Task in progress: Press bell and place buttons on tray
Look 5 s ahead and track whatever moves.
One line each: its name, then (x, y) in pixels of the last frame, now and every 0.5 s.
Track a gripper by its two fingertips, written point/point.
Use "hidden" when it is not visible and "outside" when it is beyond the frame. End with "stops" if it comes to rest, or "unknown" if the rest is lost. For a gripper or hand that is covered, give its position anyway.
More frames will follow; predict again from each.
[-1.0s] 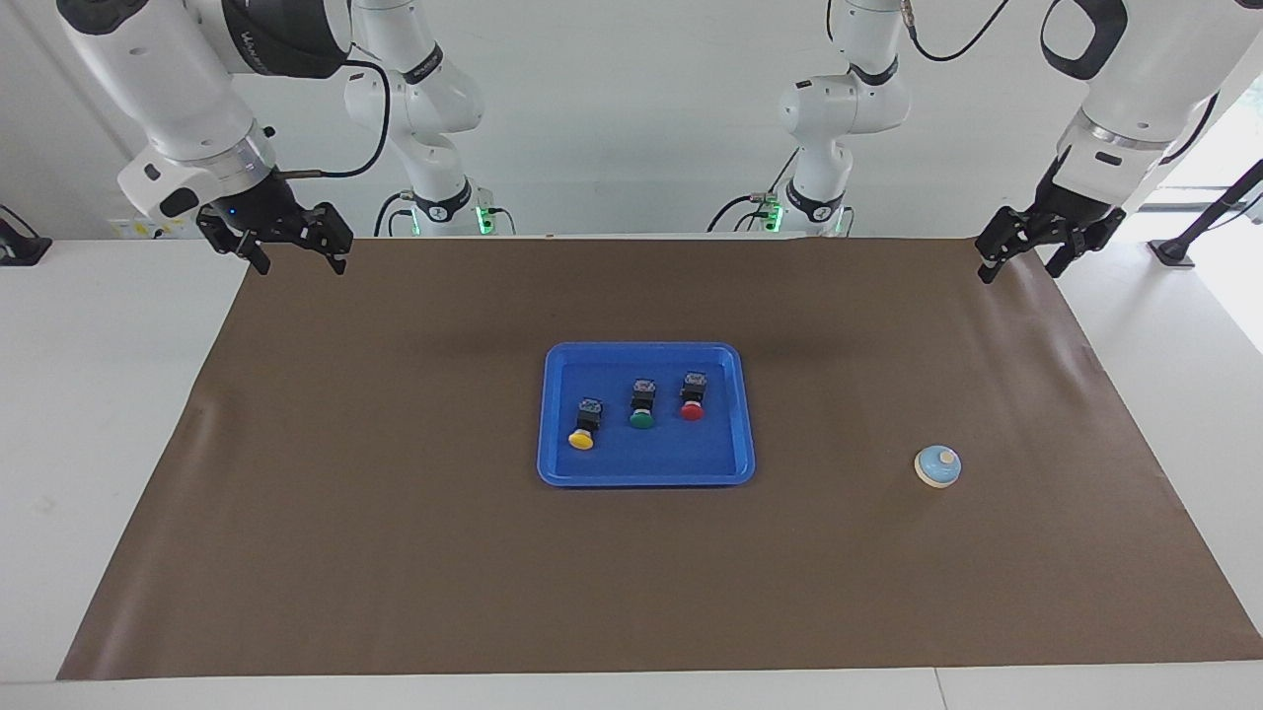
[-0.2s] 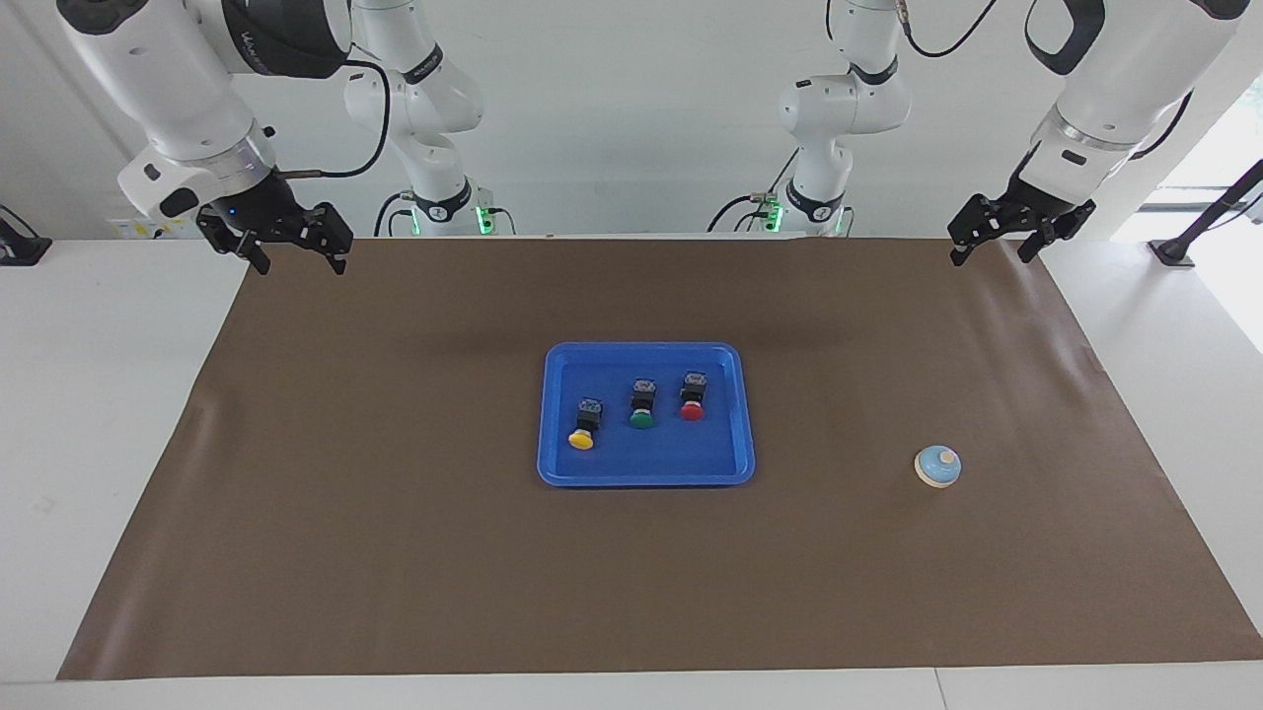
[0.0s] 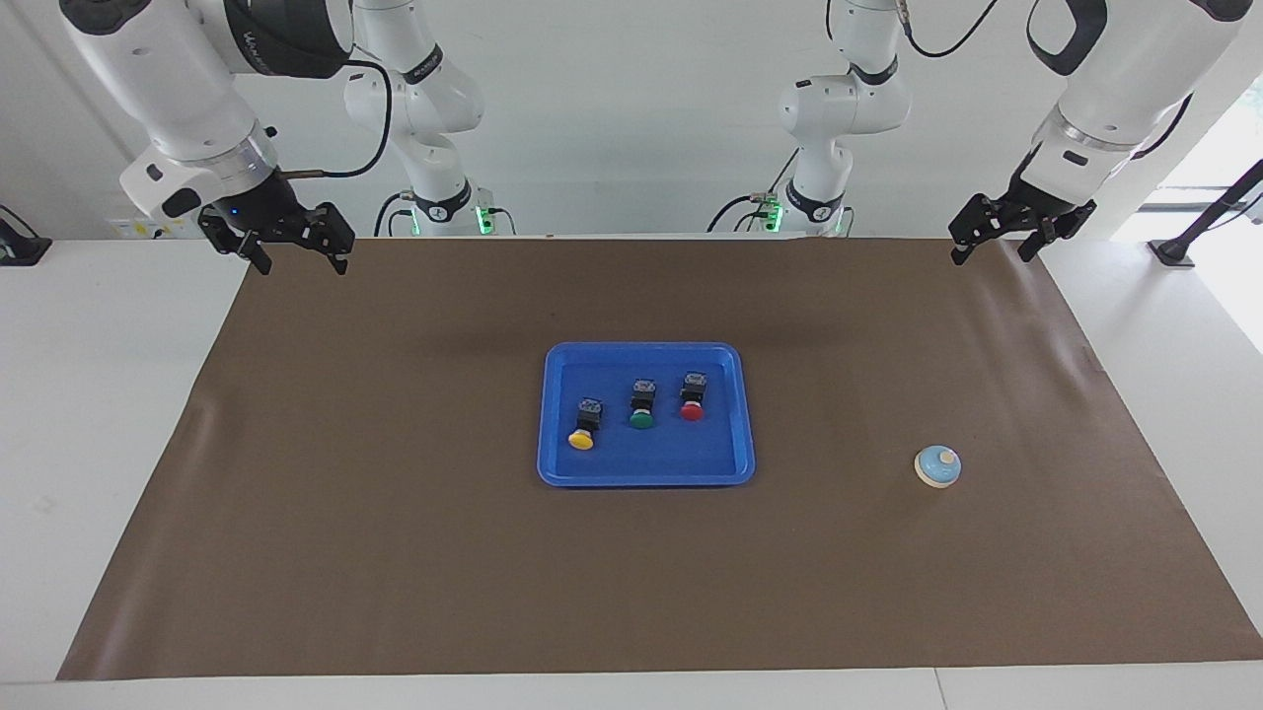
robot's right gripper: (269, 268)/(339, 268) (270, 268)/(341, 268) (271, 268)/(341, 268) (298, 287)/(368, 287) (430, 336)/(492, 343) (505, 386)/(561, 394) (549, 416)/(601, 425) (550, 417)/(602, 426) (513, 399)/(570, 413) (394, 356)/(457, 368) (352, 331)/(418, 342)

